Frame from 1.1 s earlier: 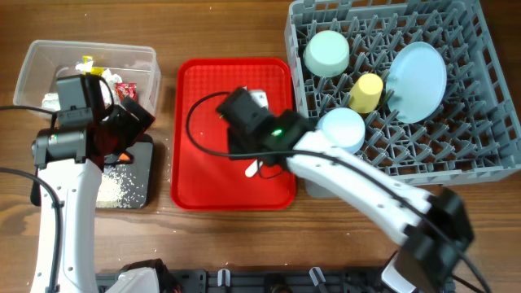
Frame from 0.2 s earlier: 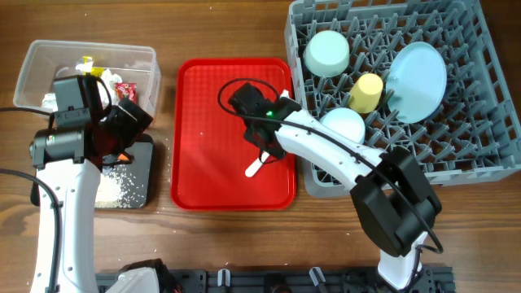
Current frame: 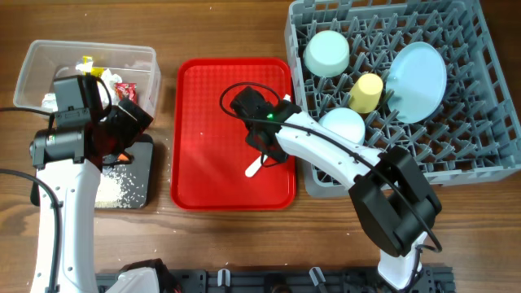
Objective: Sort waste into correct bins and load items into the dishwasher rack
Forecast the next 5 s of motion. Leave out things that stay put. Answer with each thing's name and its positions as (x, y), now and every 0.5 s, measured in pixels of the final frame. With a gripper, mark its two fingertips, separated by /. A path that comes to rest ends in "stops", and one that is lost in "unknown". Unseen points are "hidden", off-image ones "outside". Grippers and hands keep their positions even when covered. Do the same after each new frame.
white plastic spoon: (267, 153) (266, 152) (262, 149) (256, 144) hidden hidden hidden (397, 125) stops
robot's right gripper: (263, 140)/(278, 149) (258, 144)/(270, 152) (261, 146)/(263, 148) (251, 135)/(252, 135) (363, 91)/(364, 90) (408, 103)/(409, 103) (379, 112)/(417, 103) (350, 75)/(390, 65) (341, 72)/(379, 60) (344, 46)/(385, 28) (377, 157)/(440, 124)

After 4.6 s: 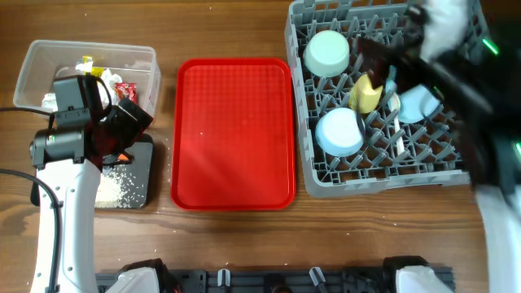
robot's left gripper: (114, 150)/(142, 117) (114, 150)/(142, 117) (114, 150)/(142, 117) (114, 150)/(142, 117) (114, 150)/(142, 117) (114, 150)/(142, 117) (75, 179)/(107, 148) (106, 183)/(134, 164) (128, 159)/(156, 148) (133, 160)/(171, 153) (129, 160)/(169, 153)
robot's right gripper: (361, 42)/(411, 16) (367, 163)/(424, 134) (362, 153)/(408, 137) (361, 153)/(401, 148) stops

